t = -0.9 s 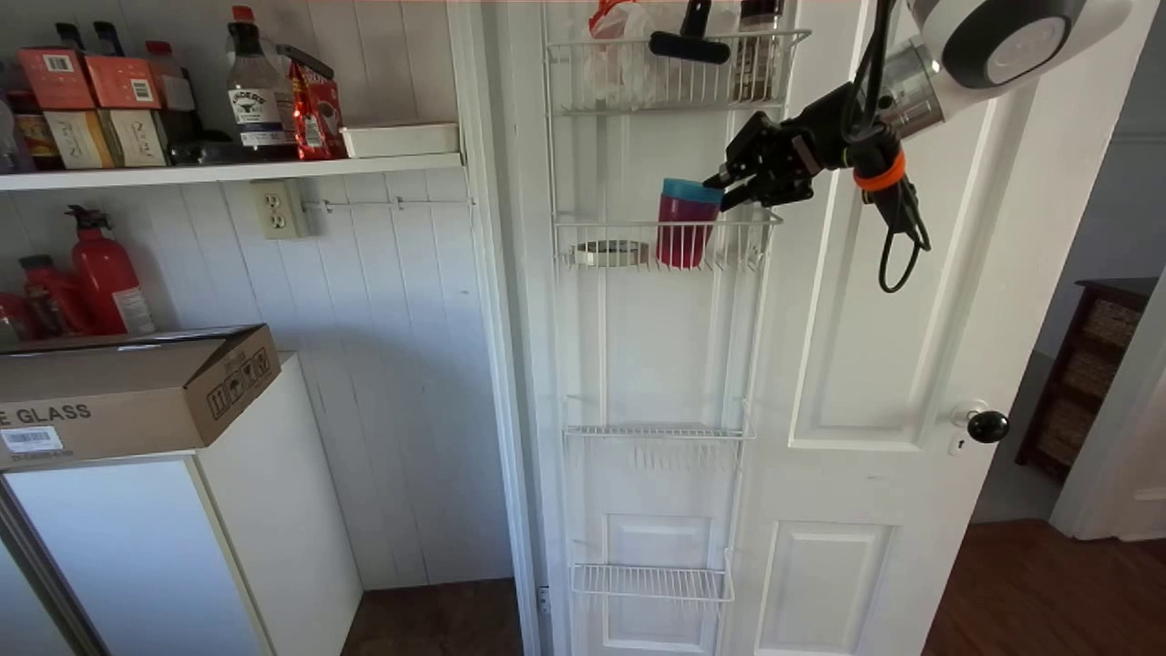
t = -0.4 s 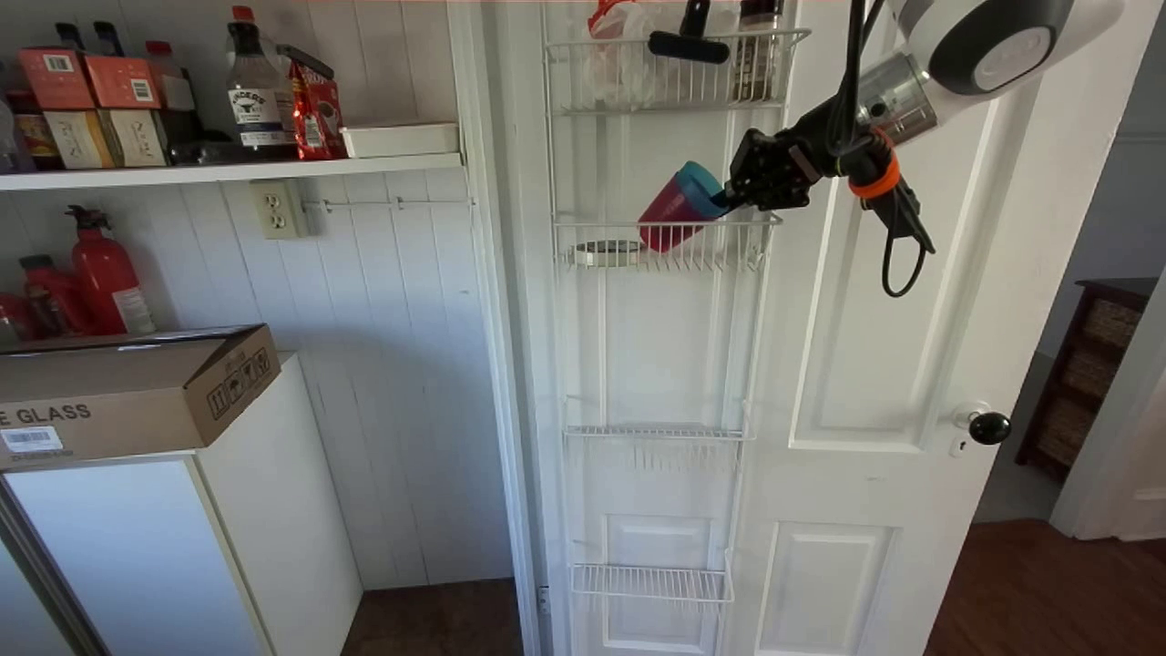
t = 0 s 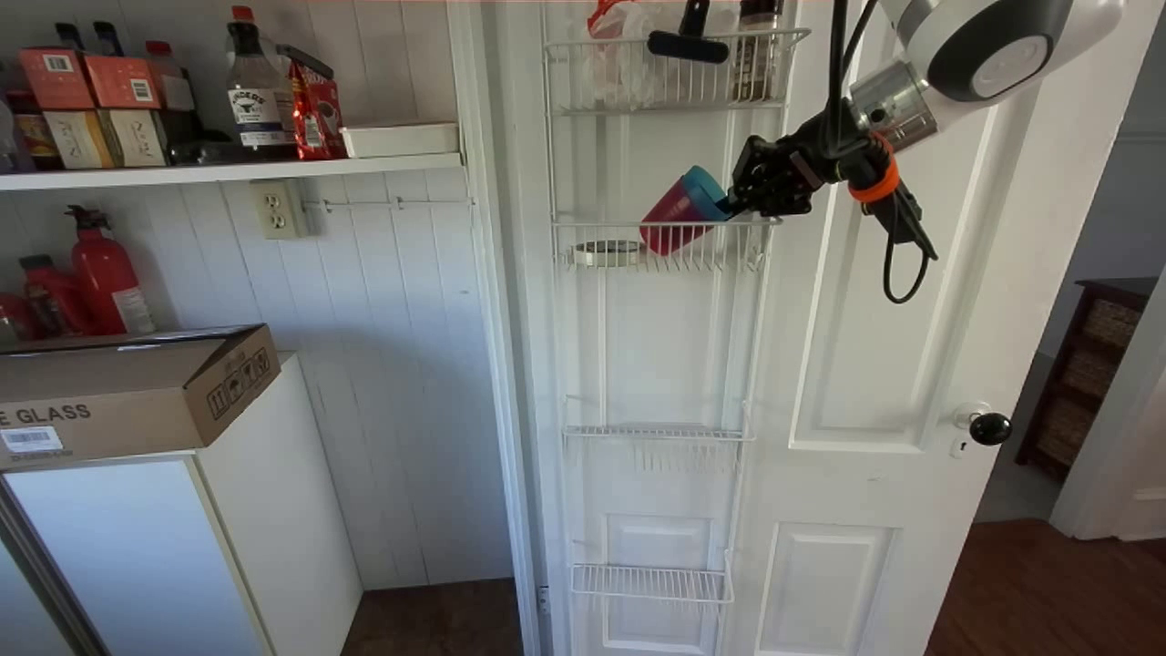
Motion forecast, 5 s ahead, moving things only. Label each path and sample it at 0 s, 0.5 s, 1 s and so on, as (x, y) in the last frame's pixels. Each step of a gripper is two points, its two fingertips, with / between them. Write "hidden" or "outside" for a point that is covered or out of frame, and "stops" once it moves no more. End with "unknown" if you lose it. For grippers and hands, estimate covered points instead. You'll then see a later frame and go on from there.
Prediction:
pink cup with blue rim: (685, 211) (692, 194) (701, 180) (739, 178) (811, 200) (844, 285) (821, 365) (778, 378) (761, 379) (751, 382) (732, 390)
gripper: (717, 217)/(715, 215) (724, 206)/(722, 204) (732, 197)/(731, 194) (765, 199)/(764, 196) (832, 214)/(832, 212) (873, 284)/(873, 283) (848, 355)/(846, 355) (808, 375)/(805, 375) (790, 376)/(787, 375) (783, 377)/(781, 376) (759, 387)/(756, 386)

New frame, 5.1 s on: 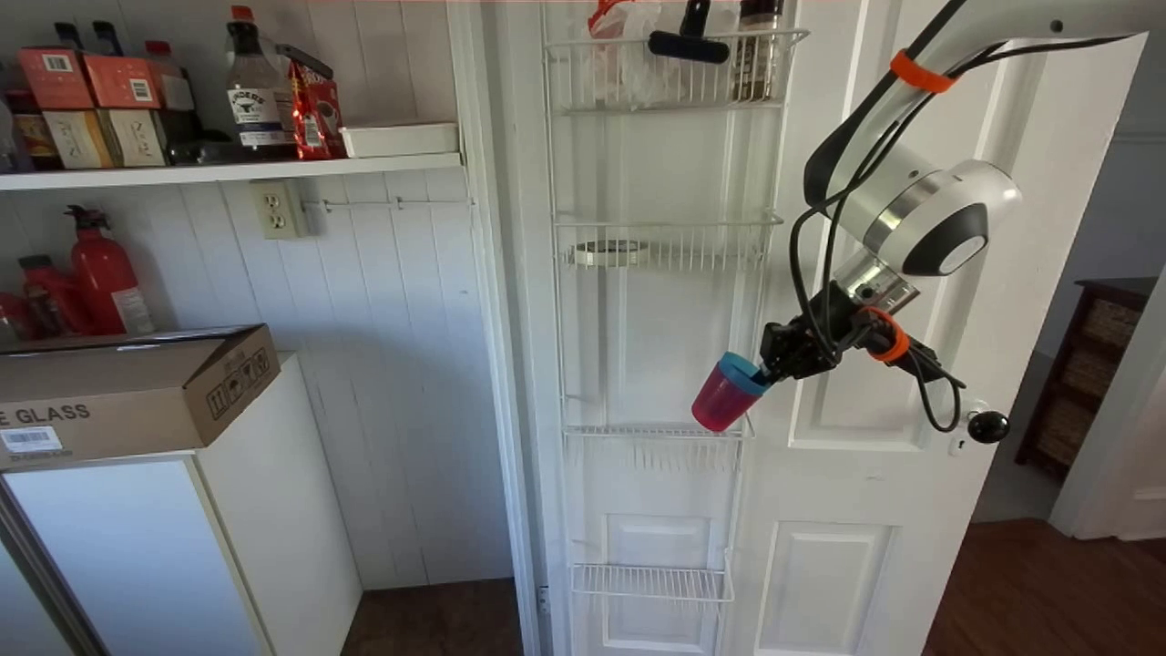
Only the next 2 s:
pink cup with blue rim: (729, 392) (725, 404) (705, 419) stops
gripper: (757, 388)/(755, 387) (754, 399)/(752, 398) (763, 399)/(745, 394) (779, 395)/(740, 384) (811, 398)/(768, 387)

